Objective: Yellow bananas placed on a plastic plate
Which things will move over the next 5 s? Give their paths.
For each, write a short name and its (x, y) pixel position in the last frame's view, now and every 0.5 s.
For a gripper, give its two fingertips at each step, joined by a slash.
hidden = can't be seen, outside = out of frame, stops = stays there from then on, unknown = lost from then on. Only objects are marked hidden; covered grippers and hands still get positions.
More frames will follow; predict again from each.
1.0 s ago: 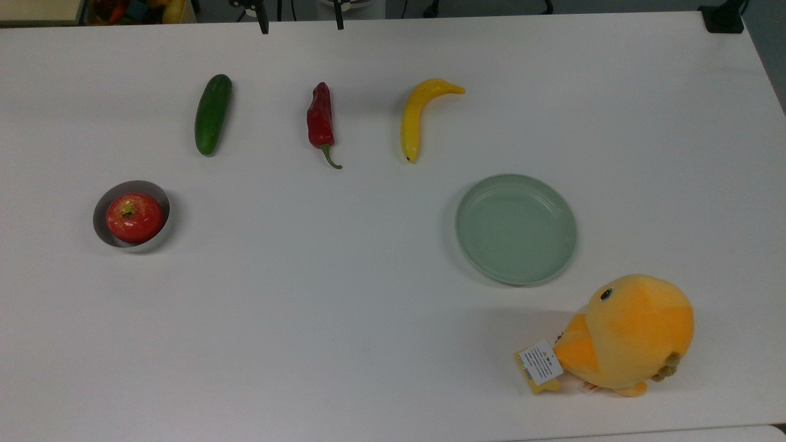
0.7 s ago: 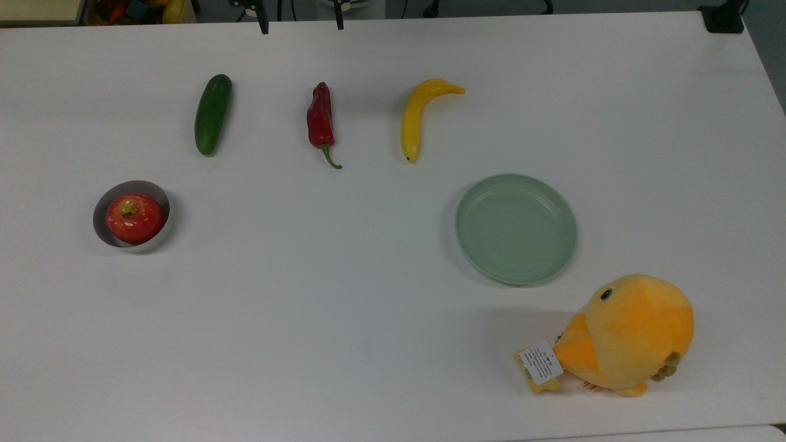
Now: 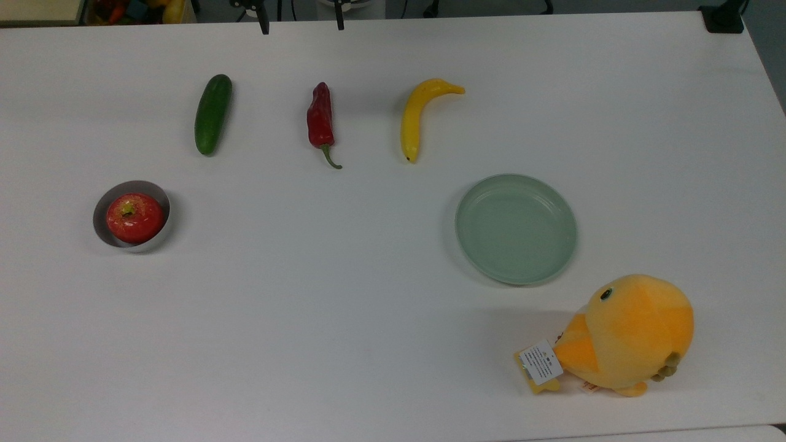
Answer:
yellow banana: (421, 110) (421, 110) (421, 110) (421, 110) (421, 110) (421, 110) (420, 109) (417, 106) (416, 94) (429, 88) (458, 128)
gripper: (268, 30)/(336, 26) (274, 34)/(341, 30) (320, 28)/(381, 19) (376, 27)/(430, 22) (399, 59)/(448, 60) (388, 96)/(436, 99) (388, 106)/(429, 109) (400, 109)/(415, 110) (398, 100)/(413, 102) (409, 86)/(428, 87) (436, 126)/(453, 133)

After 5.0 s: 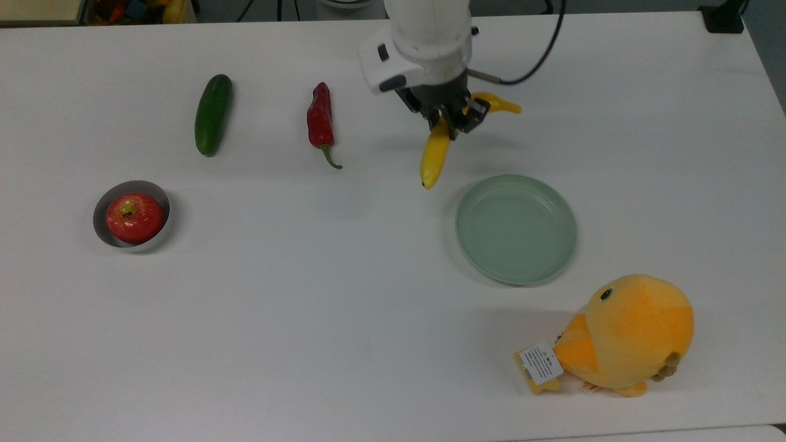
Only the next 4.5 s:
yellow banana: (457, 126) (495, 165) (507, 193) (507, 209) (511, 214) stops
gripper: (434, 124)/(452, 131) (477, 163)/(493, 171) (491, 191)/(507, 198) (491, 207)/(506, 214) (478, 199)/(522, 218) (468, 180)/(520, 202) (385, 61)/(438, 90) outside outside (275, 14)/(344, 16)

